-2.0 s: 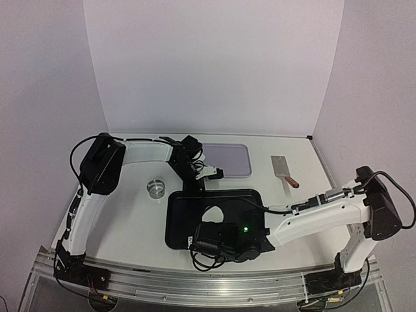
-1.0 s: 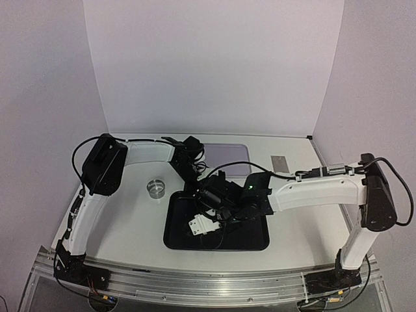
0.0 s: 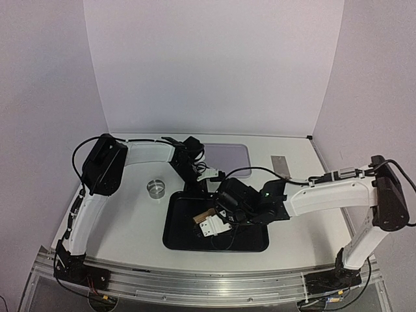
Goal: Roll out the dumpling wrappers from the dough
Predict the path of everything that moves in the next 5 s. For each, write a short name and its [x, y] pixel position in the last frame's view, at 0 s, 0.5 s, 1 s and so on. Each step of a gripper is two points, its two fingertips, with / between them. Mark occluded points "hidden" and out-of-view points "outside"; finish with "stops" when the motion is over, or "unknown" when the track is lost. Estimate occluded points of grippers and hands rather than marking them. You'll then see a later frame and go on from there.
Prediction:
wooden dough roller: [211, 222] [213, 219] [214, 218] [215, 219] [219, 225] [218, 222] [216, 220] hidden hidden hidden hidden
robot's right gripper: [223, 222]/[220, 215] [223, 219]/[220, 212] [233, 225]/[230, 219] [226, 220]/[224, 214] [224, 221]/[222, 214] [229, 232]/[228, 225] [225, 227]/[224, 220] [224, 225]/[223, 218] [225, 238]/[225, 231] [221, 225]/[221, 217] [223, 242]/[224, 234]

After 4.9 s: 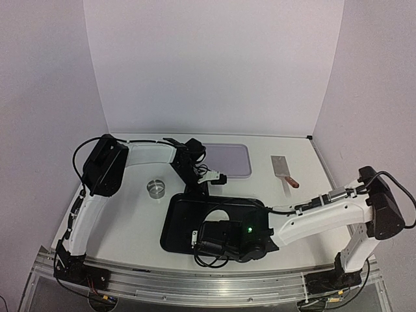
robot's right gripper: [223, 242]/[224, 234] [223, 245]/[223, 238] [226, 252]/[226, 244] [229, 257]/[228, 249] [228, 230]/[228, 222] [221, 223]/[220, 216] [225, 232]/[224, 224] [223, 232]/[223, 225] [220, 222]/[221, 215] [225, 234]/[225, 227] [223, 225]/[224, 218]

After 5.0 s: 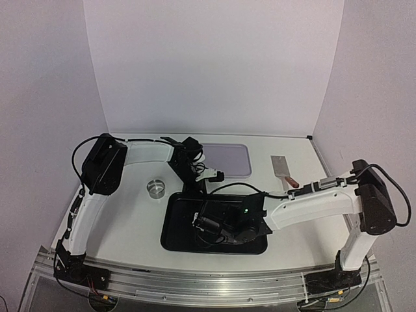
robot's right gripper: [223, 226]/[224, 219] [225, 223]/[226, 216] [224, 230]/[224, 223] [225, 244]/[226, 237] [232, 248]/[233, 241] [219, 219]/[218, 211] [219, 226]/[217, 219] [216, 224]/[214, 217] [221, 239]/[219, 232] [217, 234]/[216, 227] [220, 242]/[218, 234]

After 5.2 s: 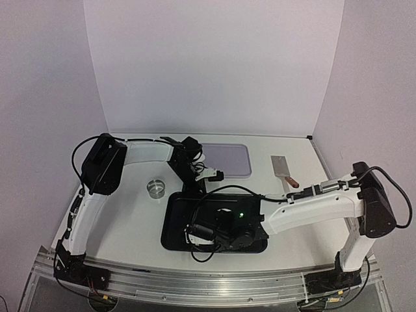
wooden dough roller: hidden [218, 247] hidden hidden hidden hidden hidden hidden hidden hidden [228, 231]
robot's right gripper: [218, 234]/[217, 227] [224, 255]/[223, 248] [230, 215]/[229, 207] [228, 223]/[227, 216] [224, 220]/[224, 213] [227, 231]/[227, 224] [225, 218]/[226, 211] [227, 216]/[228, 209] [226, 206]/[228, 199] [228, 216]/[229, 209] [232, 234]/[232, 227]

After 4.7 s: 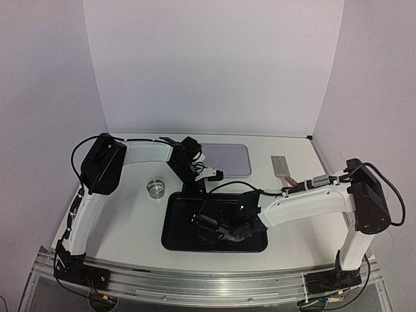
wooden dough roller: hidden [228, 231] hidden hidden hidden [222, 242] [221, 222] hidden hidden hidden [259, 168]
robot's right gripper: [228, 222]/[229, 215] [234, 237]/[234, 230] [233, 221]/[234, 214] [229, 218]/[229, 210] [223, 230]/[222, 223] [228, 248]/[227, 240] [230, 238]/[230, 230] [230, 221]/[230, 214] [233, 243]/[233, 236] [236, 251]/[236, 243] [245, 203]/[247, 195]

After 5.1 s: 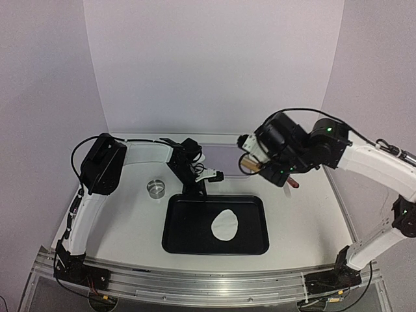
wooden dough roller: [259, 168] [320, 147] [327, 168] [331, 169] [321, 172] [319, 182] [321, 192] [323, 194] [320, 185] [317, 179] [317, 179]
robot's left gripper: [205, 199]/[205, 199] [205, 199]/[205, 199] [205, 199]/[205, 199] [205, 199]/[205, 200] [205, 199]/[205, 200] [205, 199]/[205, 200] [205, 199]/[205, 200] [205, 199]/[205, 200] [205, 199]/[205, 200] [204, 193]/[204, 200] [208, 167]/[210, 179]
robot's right gripper: [265, 168]/[269, 161] [319, 147]/[324, 145] [323, 164]/[328, 166] [327, 164]/[330, 169] [321, 166]/[322, 172] [321, 180]/[321, 186] [325, 191]/[323, 201] [325, 197]/[323, 215] [331, 192]/[333, 212] [313, 151]/[328, 163] [268, 146]/[286, 150]

